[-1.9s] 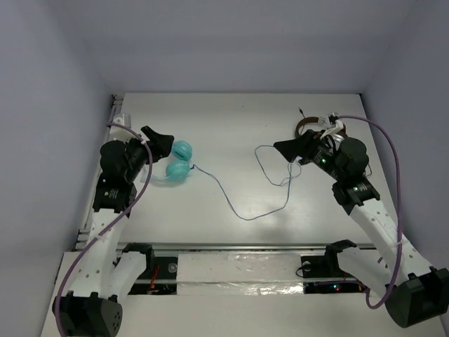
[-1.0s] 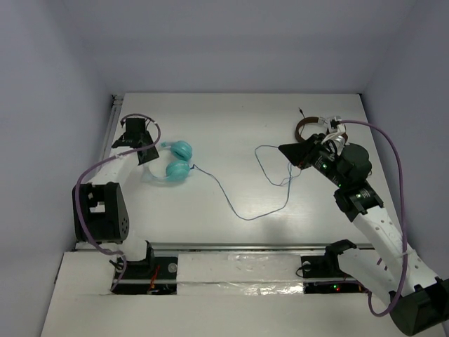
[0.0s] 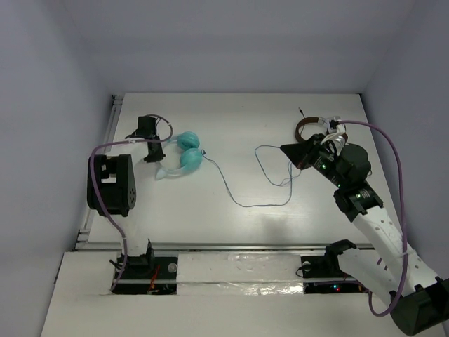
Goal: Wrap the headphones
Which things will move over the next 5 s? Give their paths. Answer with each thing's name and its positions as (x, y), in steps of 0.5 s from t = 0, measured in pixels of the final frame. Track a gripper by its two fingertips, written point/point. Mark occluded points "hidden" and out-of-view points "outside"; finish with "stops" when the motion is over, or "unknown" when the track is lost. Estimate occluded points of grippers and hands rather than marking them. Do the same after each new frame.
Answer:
teal cat-ear headphones with blue cable: (182, 154) (197, 125) (207, 105) (207, 86) (190, 58) (187, 70) (194, 112) (226, 138) (218, 157) (223, 163) (228, 167)
robot's left gripper: (156, 160)/(159, 160) (170, 122)/(173, 122) (179, 105)/(182, 104) (178, 85)/(180, 85) (161, 60)/(164, 59) (160, 79)/(162, 78) (169, 125)/(171, 124) (198, 139)/(200, 139) (193, 147)/(195, 148) (200, 151)/(203, 152) (207, 155)/(209, 156)
robot's right gripper: (280, 146)/(280, 146) (256, 160)/(266, 156) (245, 161)/(258, 156) (242, 162)/(254, 158) (245, 165)/(252, 163) (247, 172)/(247, 172) (228, 188)/(228, 188) (216, 176)/(216, 176) (236, 159)/(236, 159) (246, 151)/(246, 151) (250, 139)/(250, 139)

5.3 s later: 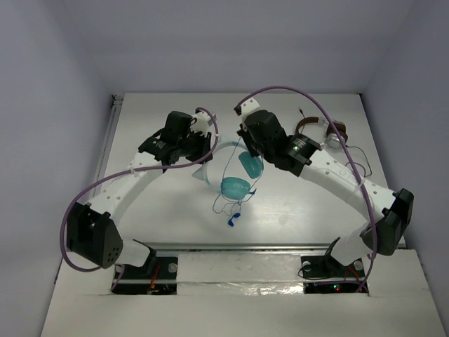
teal cat-ear headphones with blue cable: (231, 170) (230, 165) (229, 156) (228, 141) (227, 119) (226, 95) (224, 87) (211, 77) (201, 96) (214, 156) (217, 172)
robot's left gripper: (210, 156)/(212, 157) (212, 152)/(214, 153) (210, 146)/(213, 147) (205, 126)/(207, 127) (198, 109)/(201, 109) (194, 83)/(197, 83) (194, 80)/(197, 80) (175, 76)/(177, 76) (168, 102)/(170, 101) (190, 156)/(193, 156) (189, 160)/(191, 161)
robot's right gripper: (251, 138)/(251, 138) (261, 135)/(261, 135) (249, 143)/(249, 143) (237, 151)/(241, 149) (228, 164)/(232, 161) (224, 171)/(228, 169) (221, 176)/(223, 174) (213, 191)/(213, 191) (204, 203)/(204, 203) (217, 186)/(217, 186) (230, 180)/(230, 180)

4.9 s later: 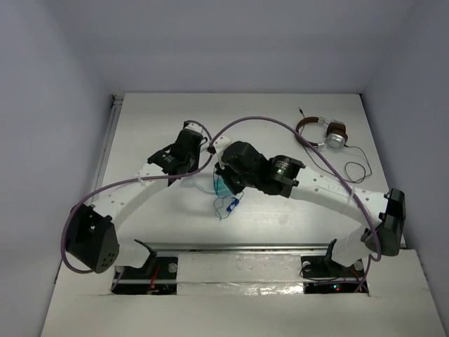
teal cat-ear headphones with blue cable: (216, 171) (223, 177) (231, 185) (233, 177) (234, 149) (233, 116) (229, 95) (224, 86) (209, 88) (210, 131) (223, 175)
robot's left gripper: (190, 163)/(193, 163) (199, 164)/(202, 165) (208, 168)/(210, 169) (213, 163)/(215, 164) (207, 133)/(209, 135) (203, 101)/(206, 102) (196, 84)/(198, 84) (189, 78)/(192, 78) (170, 85)/(173, 84) (174, 127)/(177, 127) (196, 170)/(199, 170)
robot's right gripper: (225, 180)/(225, 180) (249, 162)/(249, 162) (255, 152)/(255, 152) (253, 147)/(253, 147) (237, 152)/(238, 151) (225, 166)/(228, 164) (225, 172)/(227, 171) (221, 180)/(221, 180) (212, 203)/(212, 203) (210, 202)/(210, 202) (234, 165)/(234, 165)

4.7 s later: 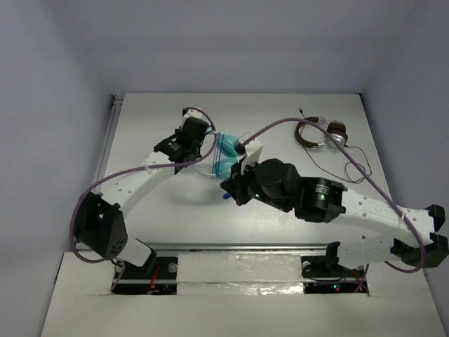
teal cat-ear headphones with blue cable: (217, 155) (227, 188) (232, 196) (233, 194) (234, 180) (236, 161) (243, 163) (248, 167) (255, 176) (254, 175) (251, 171)
robot's left gripper: (187, 148)/(190, 149) (201, 179)/(204, 180) (210, 179)/(213, 180) (211, 176)/(214, 178) (215, 164)/(217, 166) (213, 146)/(215, 147) (221, 154)/(224, 154) (221, 163)/(223, 163) (230, 171)/(233, 172) (225, 179)/(227, 179) (223, 165)/(232, 165)
robot's right gripper: (220, 183)/(220, 183) (244, 155)/(244, 155) (254, 153)/(254, 153) (262, 153)/(262, 153) (250, 161)/(250, 161) (239, 176)/(239, 176) (250, 191)/(251, 190) (264, 194)/(270, 195) (286, 189)/(291, 192) (289, 187)/(295, 190) (289, 181)/(296, 185)

